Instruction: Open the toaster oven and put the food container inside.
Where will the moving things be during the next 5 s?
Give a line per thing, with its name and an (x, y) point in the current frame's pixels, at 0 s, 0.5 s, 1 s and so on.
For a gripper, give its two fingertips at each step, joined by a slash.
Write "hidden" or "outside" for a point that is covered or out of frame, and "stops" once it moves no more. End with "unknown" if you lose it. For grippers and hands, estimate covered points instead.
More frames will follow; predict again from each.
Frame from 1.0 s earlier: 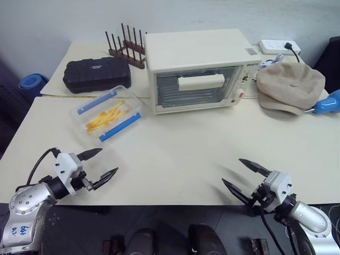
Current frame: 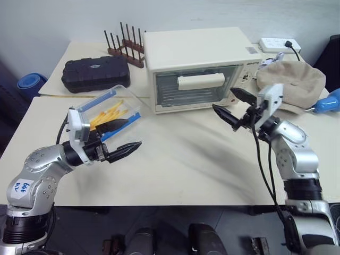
clear food container with blue clips and fries: (107, 116) (105, 116) (101, 117) (112, 114) (104, 116) (107, 116) (101, 117) (100, 120) (138, 125) (191, 118) (194, 118)
glass toaster oven door with white handle: (195, 89) (195, 98) (195, 110) (199, 128) (194, 129) (197, 129) (193, 129) (195, 129) (202, 128) (199, 128) (198, 128)
left gripper: (129, 120)/(142, 142) (142, 112)/(149, 125) (157, 103)/(158, 106) (165, 136)/(166, 138) (118, 133)/(130, 143) (82, 119)/(84, 123) (85, 119)/(85, 122) (80, 124)/(80, 128) (113, 117)/(113, 120) (161, 111)/(161, 114) (172, 96)/(173, 99)
right gripper: (230, 88)/(212, 105) (222, 98)/(206, 117) (217, 115)/(202, 137) (252, 148)/(236, 169) (247, 124)/(229, 147) (231, 129)/(216, 156) (222, 123)/(208, 152) (218, 108)/(202, 138) (237, 124)/(222, 151) (241, 132)/(224, 156) (245, 135)/(227, 156)

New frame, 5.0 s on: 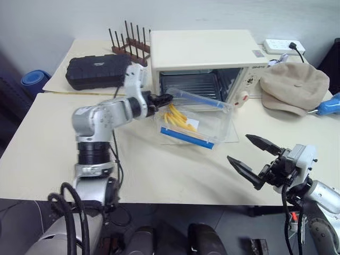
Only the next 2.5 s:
clear food container with blue clips and fries: (194, 118) (198, 119) (198, 101) (198, 86) (196, 87) (192, 88)
left gripper: (172, 96)/(173, 99) (155, 137)/(155, 139) (186, 121)/(187, 123) (181, 100)/(182, 103) (160, 111)/(164, 123) (134, 122)/(142, 146)
right gripper: (245, 135)/(227, 156) (209, 162)/(209, 164) (216, 121)/(216, 123) (211, 99)/(210, 101) (218, 115)/(218, 117) (227, 133)/(227, 135)

